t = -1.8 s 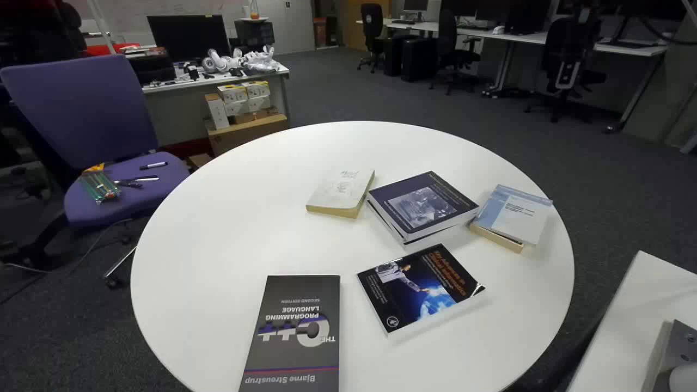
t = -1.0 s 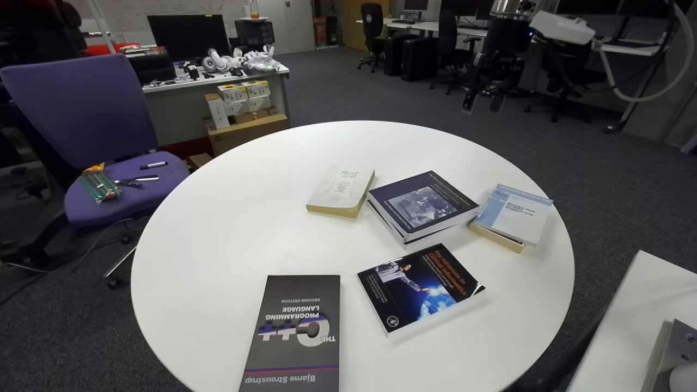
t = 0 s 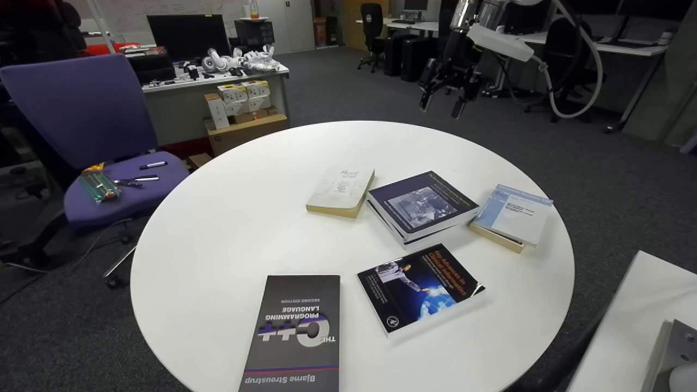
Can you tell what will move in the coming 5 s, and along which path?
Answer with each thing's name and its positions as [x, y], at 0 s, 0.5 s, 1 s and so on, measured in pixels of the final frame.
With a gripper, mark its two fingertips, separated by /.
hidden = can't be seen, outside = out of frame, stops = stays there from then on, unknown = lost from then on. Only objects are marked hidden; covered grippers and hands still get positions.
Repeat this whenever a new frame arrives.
gripper: [454, 118]/[425, 113] [443, 127]/[414, 123] [417, 154]/[389, 150] [398, 158]/[371, 152] [393, 157]/[367, 151] [394, 166]/[368, 160] [391, 178]/[366, 172] [387, 178]/[363, 170] [384, 177]/[361, 168] [380, 177]/[357, 168] [374, 178]/[357, 171]

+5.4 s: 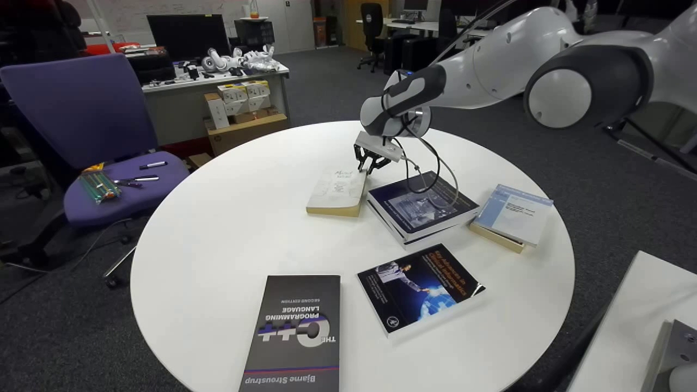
gripper: [368, 174]/[361, 171] [365, 171]/[361, 169] [360, 155]/[360, 155] [360, 141]/[360, 141] [358, 140]/[358, 140] [362, 152]/[362, 151] [375, 180]/[375, 180] [381, 179]/[371, 175] [386, 172]/[364, 162] [385, 169]/[363, 159] [383, 166]/[362, 155]

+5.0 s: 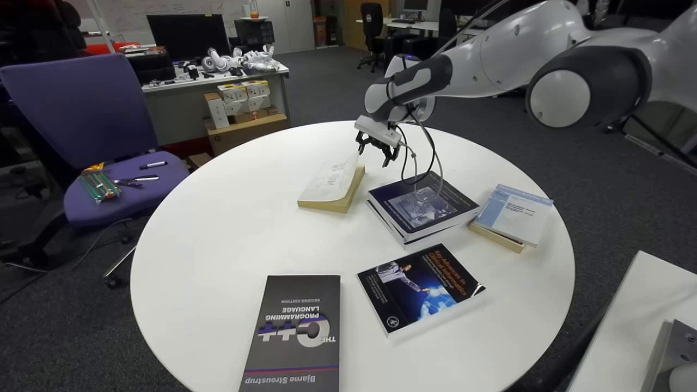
gripper: [383, 166]/[362, 155] [383, 164]/[362, 153] [383, 165]/[361, 154] [377, 174]/[354, 165] [375, 178]/[352, 169] [371, 177]/[350, 168] [363, 174]/[355, 170] [361, 169]/[358, 168] [383, 153]/[383, 153] [396, 150]/[395, 150] [369, 171]/[369, 171]

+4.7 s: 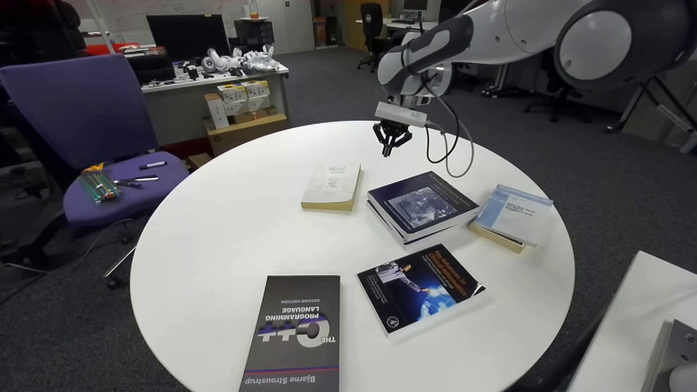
gripper: [386, 156]/[386, 156] [358, 182]/[358, 182] [360, 185]/[345, 184] [371, 177]/[344, 175] [377, 181]/[350, 179] [372, 179]/[346, 175] [369, 179]/[344, 172] [364, 179]/[345, 173] [358, 173]/[353, 172] [348, 144]/[347, 144] [352, 156]/[337, 156]

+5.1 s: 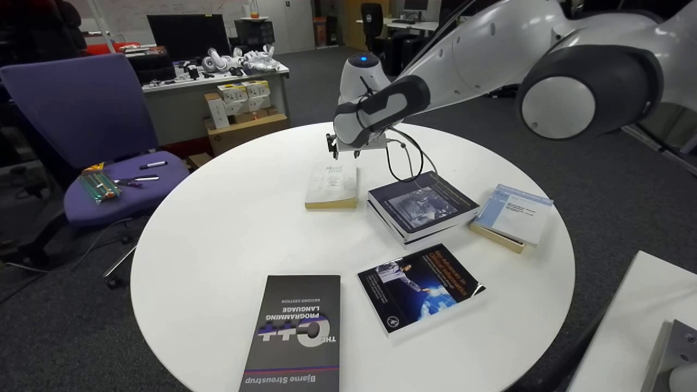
gripper: [354, 156]/[336, 157] [363, 137]/[339, 149] [352, 151]/[334, 170] [349, 167]/[335, 190] [350, 167]/[336, 190] [355, 169]/[342, 192] [345, 171]/[333, 194] [341, 182]/[331, 206] [342, 184]/[333, 209] [344, 186]/[337, 211] [346, 192]/[341, 210]

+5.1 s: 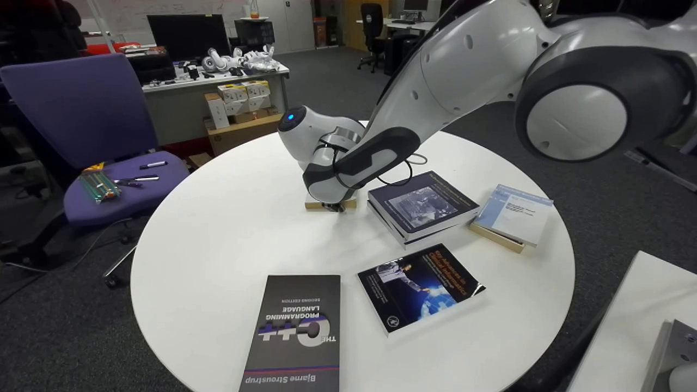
gripper: [346, 193]/[341, 209] [342, 197]/[341, 201] [339, 198]/[339, 198] [333, 187]/[333, 188] [325, 178]/[325, 179] [330, 177]/[330, 192] [336, 173]/[334, 201] [341, 174]/[338, 202] [343, 177]/[341, 195] [344, 184]/[343, 186] [342, 184]/[342, 184]

